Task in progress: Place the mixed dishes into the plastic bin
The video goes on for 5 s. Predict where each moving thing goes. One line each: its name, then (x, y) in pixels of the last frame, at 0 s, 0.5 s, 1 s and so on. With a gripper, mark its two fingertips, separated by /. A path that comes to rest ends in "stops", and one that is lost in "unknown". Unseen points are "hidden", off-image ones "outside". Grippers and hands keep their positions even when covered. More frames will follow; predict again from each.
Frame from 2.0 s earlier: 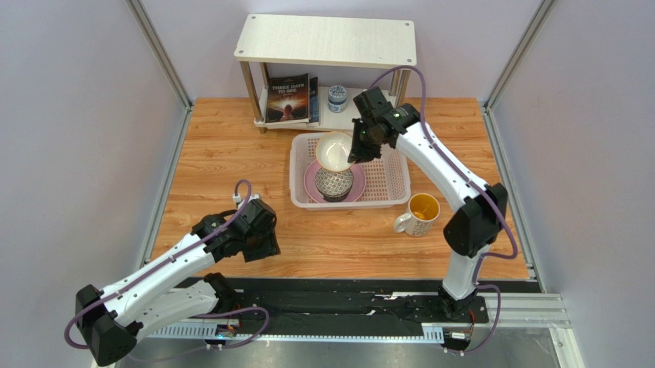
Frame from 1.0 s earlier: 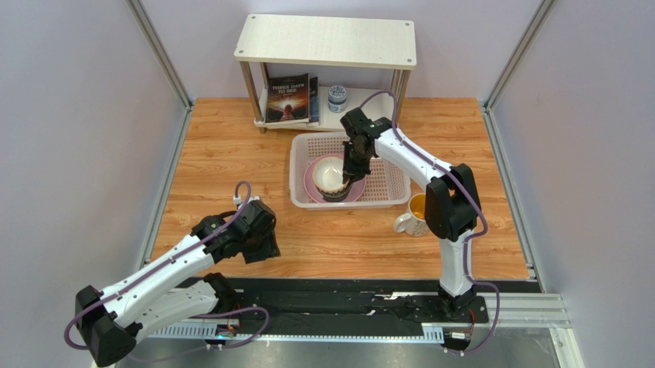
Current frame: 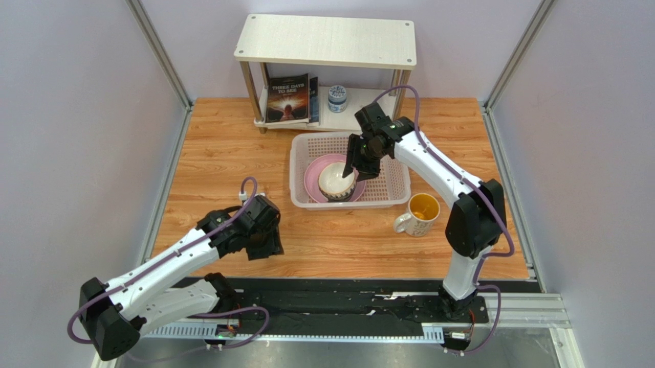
robot's left gripper: (269, 255)/(282, 251) (269, 254)/(282, 251) (269, 254)/(282, 251) (269, 254)/(283, 251) (316, 230)/(331, 230) (356, 223)/(370, 230) (385, 219)/(396, 229) (388, 219)/(397, 231) (399, 213)/(408, 226) (406, 220)/(409, 224) (400, 224)/(402, 228)
robot's right gripper: (345, 175)/(358, 178) (350, 183)/(355, 184) (351, 185)/(353, 185) (346, 180)/(358, 183) (369, 173)/(387, 179) (398, 195)/(415, 204) (412, 208)/(429, 218) (411, 208)/(428, 219) (414, 208)/(430, 219) (415, 208)/(431, 219) (414, 213)/(430, 224)

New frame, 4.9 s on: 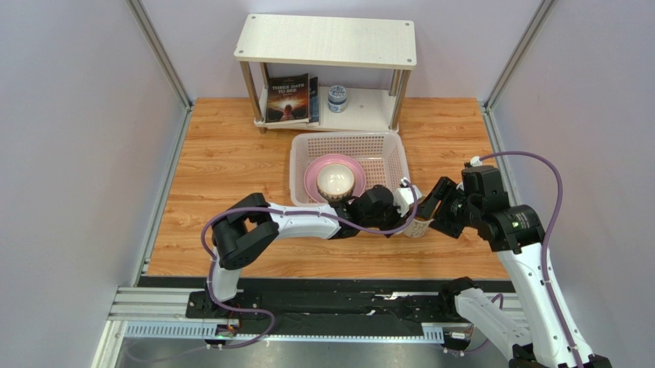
white mug with yellow interior: (418, 216) (393, 228) (387, 232) (386, 235) (385, 225) (378, 189) (374, 141) (385, 154) (385, 176) stops
robot's left gripper: (404, 222)/(406, 226) (377, 235)/(380, 238) (367, 242)/(370, 245) (369, 243)/(372, 247) (345, 228)/(354, 238) (305, 226)/(317, 233) (286, 230)/(299, 236) (282, 235)/(294, 240) stops
robot's right gripper: (414, 212)/(430, 223) (411, 215)/(428, 226) (397, 223)/(414, 232) (397, 237)/(398, 238) (398, 227)/(399, 228) (398, 202)/(399, 202) (392, 137)/(393, 137) (402, 146)/(404, 146) (401, 170)/(402, 170) (396, 171)/(397, 171) (393, 172)/(398, 172)

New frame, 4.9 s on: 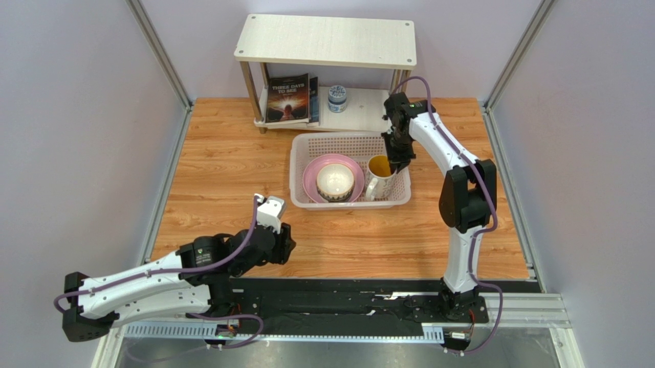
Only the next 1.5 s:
robot's left gripper: (283, 237)/(295, 243) (277, 237)/(296, 244) (249, 222)/(276, 219) (246, 204)/(277, 195)
robot's right gripper: (395, 171)/(397, 171) (384, 164)/(405, 165) (395, 155)/(418, 162) (418, 194)/(439, 204)

